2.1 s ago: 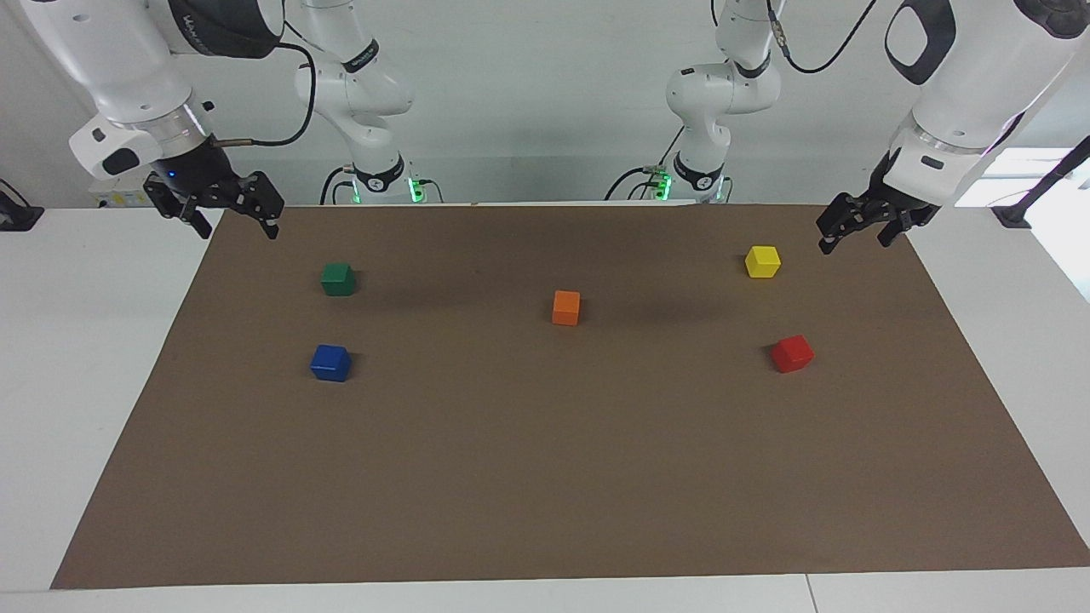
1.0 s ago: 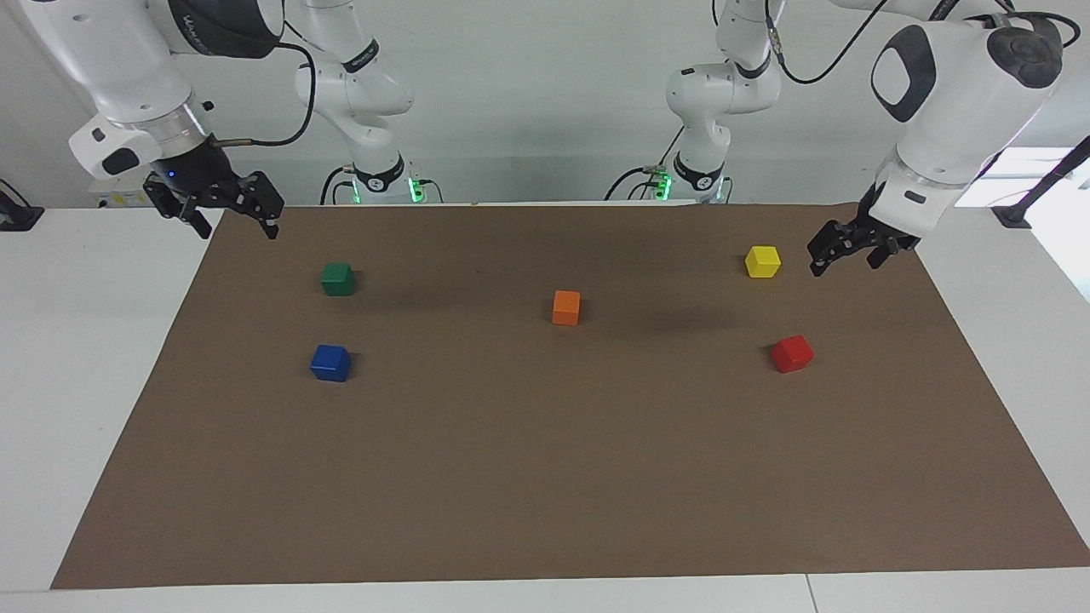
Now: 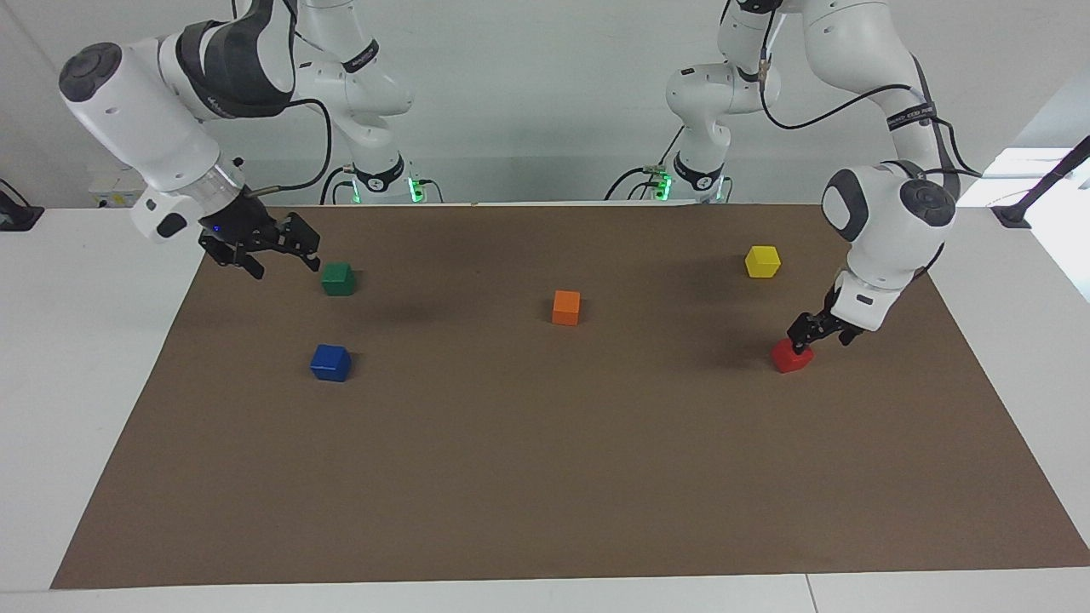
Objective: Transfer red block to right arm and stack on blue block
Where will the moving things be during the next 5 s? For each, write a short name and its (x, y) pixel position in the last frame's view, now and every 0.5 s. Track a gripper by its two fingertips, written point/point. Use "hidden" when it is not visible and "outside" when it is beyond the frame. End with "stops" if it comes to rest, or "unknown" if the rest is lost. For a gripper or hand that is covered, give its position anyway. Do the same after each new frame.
red block: (792, 354) (792, 354) (792, 354) (782, 329) (753, 265) (690, 229) (631, 219) (622, 211) (602, 208) (595, 208) (593, 211)
robot's left gripper: (800, 352)/(843, 343) (783, 366)/(825, 357) (780, 367)/(809, 360) (769, 337)/(792, 329) (730, 265)/(746, 248) (658, 251)/(665, 227) (631, 246)/(626, 220) (625, 240)/(618, 215) (602, 235)/(595, 212) stops
robot's right gripper: (260, 272)/(312, 266) (331, 298)/(365, 279) (385, 313)/(404, 287) (451, 333)/(460, 304) (504, 317)/(498, 285) (535, 290)/(521, 260) (570, 266)/(545, 239) (585, 243)/(550, 218) (606, 247)/(569, 218) (613, 248)/(576, 218) (622, 234)/(581, 204)

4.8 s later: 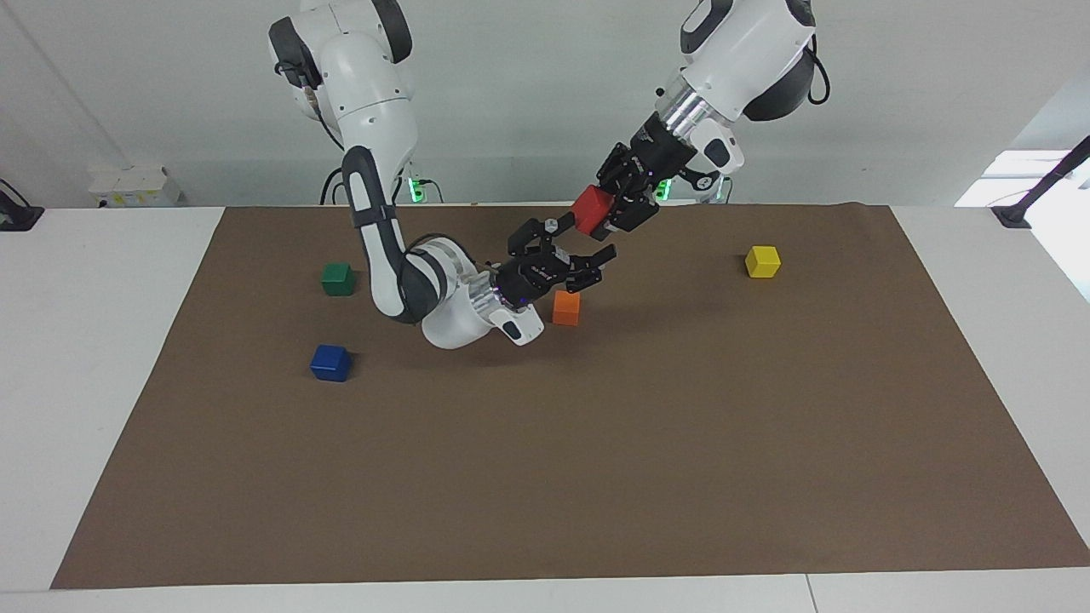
red block: (593, 209) (594, 213) (594, 213) (592, 211) (590, 213) (583, 225) (561, 254) (521, 274) (455, 280) (393, 295) (345, 322)
robot's left gripper: (595, 237)/(588, 215) (598, 241)/(589, 219) (595, 239)/(586, 217) (594, 239)/(585, 217) (593, 240)/(583, 216) (608, 244)/(590, 206) (720, 254)/(693, 216) (789, 276)/(770, 241) (821, 300)/(828, 270) (836, 293)/(877, 276) (813, 291)/(863, 281)
robot's right gripper: (618, 242)/(578, 212) (621, 230)/(583, 203) (615, 230)/(589, 211) (614, 229)/(590, 211) (613, 231)/(588, 213) (609, 245)/(586, 225) (581, 275)/(567, 251) (523, 297)/(518, 272) (461, 307)/(469, 285) (376, 316)/(396, 300) (328, 335)/(358, 330)

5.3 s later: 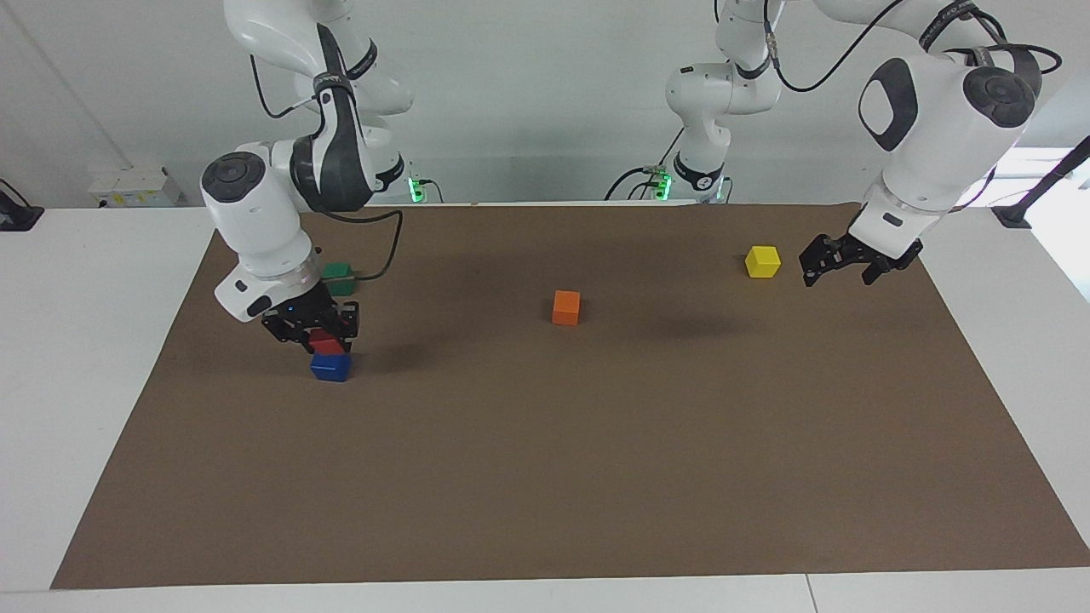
robot's right gripper: (314, 350)/(345, 348) (315, 363)/(345, 362) (307, 361)/(337, 360) (303, 360)/(332, 361) (291, 357)/(336, 360) (281, 356)/(332, 360) (259, 324)/(317, 328) (227, 255)/(292, 255) (216, 246)/(276, 245) (226, 256)/(290, 255) (221, 249)/(284, 249)

